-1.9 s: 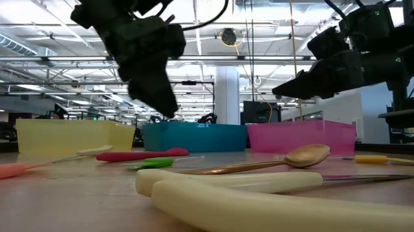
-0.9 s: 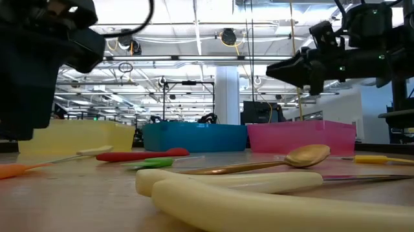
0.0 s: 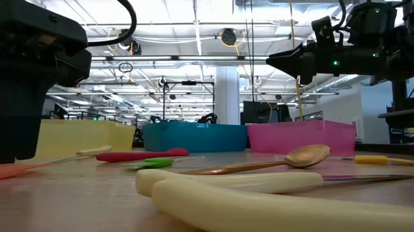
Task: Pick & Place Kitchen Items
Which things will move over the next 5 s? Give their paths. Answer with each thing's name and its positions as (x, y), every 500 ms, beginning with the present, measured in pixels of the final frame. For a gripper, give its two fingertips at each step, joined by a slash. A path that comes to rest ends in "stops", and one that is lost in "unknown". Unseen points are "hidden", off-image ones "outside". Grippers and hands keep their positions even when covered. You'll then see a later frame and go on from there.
robot's left gripper: (3, 166)/(22, 158) (20, 171)/(43, 162) outside/(24, 173) outside (1, 178)/(12, 174) (28, 174)/(41, 171) (37, 184)/(49, 182) (25, 185)/(32, 183) (23, 184)/(34, 181) outside/(10, 195) (10, 192)/(14, 193)
robot's right gripper: (267, 60)/(270, 57) (266, 61)/(269, 59) (266, 61)/(269, 58) (266, 61)/(269, 58) (266, 61)/(269, 58) (266, 61)/(269, 58) (266, 61)/(269, 58) (266, 56)/(268, 54) (266, 65)/(266, 64) (275, 60)/(269, 62) (287, 56)/(276, 59)

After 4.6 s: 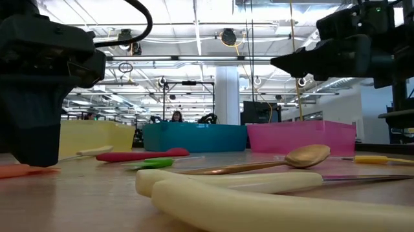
orange spatula with clear handle: (10, 171) (9, 169) (8, 162) (162, 97) (239, 70) (265, 68) (261, 81) (268, 70) (273, 68) (272, 76) (281, 77)
robot's left gripper: outside/(8, 195) (20, 191)/(22, 191) (44, 161)/(44, 161) (208, 44)/(208, 44) (265, 34)/(265, 34) (278, 33)/(278, 33) (272, 42)/(273, 42) (279, 25)/(279, 25) (281, 23)/(281, 22) (280, 34)/(280, 34) (282, 40)/(284, 39)
robot's right gripper: (278, 57)/(270, 60) (289, 56)/(278, 59) (295, 56)/(282, 60) (283, 53)/(275, 61) (278, 62)/(272, 71) (266, 66)/(260, 75) (266, 94)/(265, 97) (277, 65)/(272, 72) (267, 52)/(259, 62) (262, 77)/(262, 77) (271, 89)/(271, 89)

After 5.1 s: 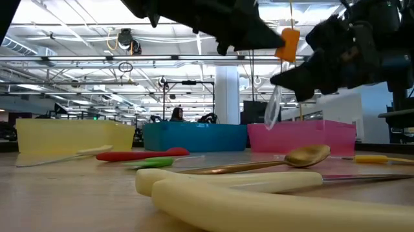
orange spatula with clear handle: (282, 77) (285, 61) (295, 99) (300, 124) hidden hidden hidden hidden hidden hidden hidden
robot's left gripper: (280, 46)/(282, 45) (248, 95)/(250, 95) (253, 87)/(254, 87) (256, 83)/(257, 83) (260, 77)/(261, 76) (259, 65)/(260, 64) (217, 14)/(218, 13) (199, 27)/(200, 27) (197, 31)/(199, 31) stops
robot's right gripper: (269, 79)/(269, 79) (282, 68)/(282, 69) (301, 118)/(302, 118) (299, 125)/(304, 127) (287, 115)/(296, 121) (271, 55)/(271, 63) (314, 29)/(299, 45) (329, 59)/(317, 68) (373, 131)/(361, 137) (375, 150)/(362, 157) (377, 158)/(367, 160)

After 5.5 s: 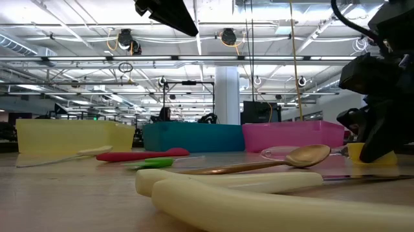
yellow spatula with clear handle: (332, 154) (294, 93) hidden hidden hidden hidden hidden hidden hidden hidden hidden
robot's left gripper: (196, 34)/(197, 33) (196, 34)/(197, 34) (173, 57)/(173, 58) (133, 22)/(133, 22) (108, 53)/(109, 52) (124, 46)/(124, 44) (160, 50)/(161, 45) (198, 60)/(204, 50) (170, 130)/(181, 125) (149, 160)/(161, 159) (140, 159)/(161, 157)
robot's right gripper: (364, 156)/(362, 156) (302, 87)/(302, 87) (294, 102)/(294, 101) (315, 133)/(315, 133) (306, 129)/(306, 128) (283, 109)/(283, 105) (275, 91)/(272, 90) (287, 96)/(281, 97) (303, 77)/(293, 82) (304, 78)/(294, 82) (306, 77)/(296, 80)

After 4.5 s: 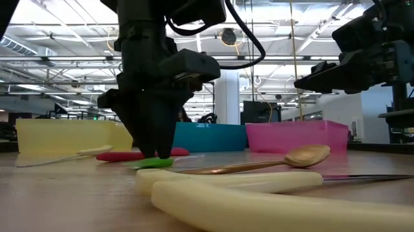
green spatula with clear handle: (163, 162) (163, 162) (163, 162) (169, 158) (201, 136) (265, 89) (304, 41) (305, 39) (306, 37) (309, 43) (311, 51)
robot's left gripper: (149, 160)/(161, 159) (140, 159)/(161, 157) (135, 173)/(158, 173) (148, 174)/(158, 174) (166, 166)/(168, 166) (254, 105)/(256, 104) (296, 58)/(298, 57) (297, 56)/(299, 54) (300, 54)/(303, 53) (303, 67)/(306, 65) (303, 63)/(308, 60)
robot's right gripper: (304, 78)/(294, 82) (306, 77)/(296, 80) (305, 77)/(296, 80) (305, 77)/(296, 80) (305, 77)/(296, 80) (307, 81)/(298, 85) (301, 53)/(292, 62) (305, 41)/(295, 52) (305, 35)/(298, 43) (302, 48)/(302, 49) (305, 59)/(305, 60)

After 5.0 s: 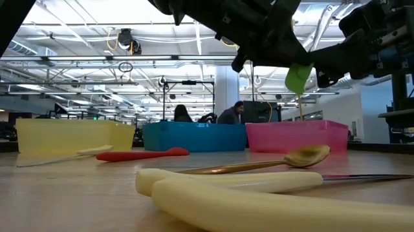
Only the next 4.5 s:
green spatula with clear handle: (311, 51) (309, 57) (278, 68) (284, 103) (298, 122) hidden hidden hidden hidden hidden
robot's left gripper: (303, 63)/(308, 60) (241, 23)/(244, 19) (182, 21)/(184, 20) (153, 67)/(155, 67) (142, 78)/(143, 77) (140, 80)/(141, 79) (138, 80)/(140, 78) (126, 83)/(128, 80) (87, 140)/(90, 139) (84, 148)/(92, 148)
robot's right gripper: (305, 59)/(305, 60) (305, 71)/(304, 72) (275, 74)/(275, 74) (279, 103)/(280, 103) (301, 129)/(302, 130) (296, 123)/(299, 126) (292, 118)/(298, 123) (289, 115)/(295, 119) (288, 114)/(293, 118) (287, 111)/(291, 115)

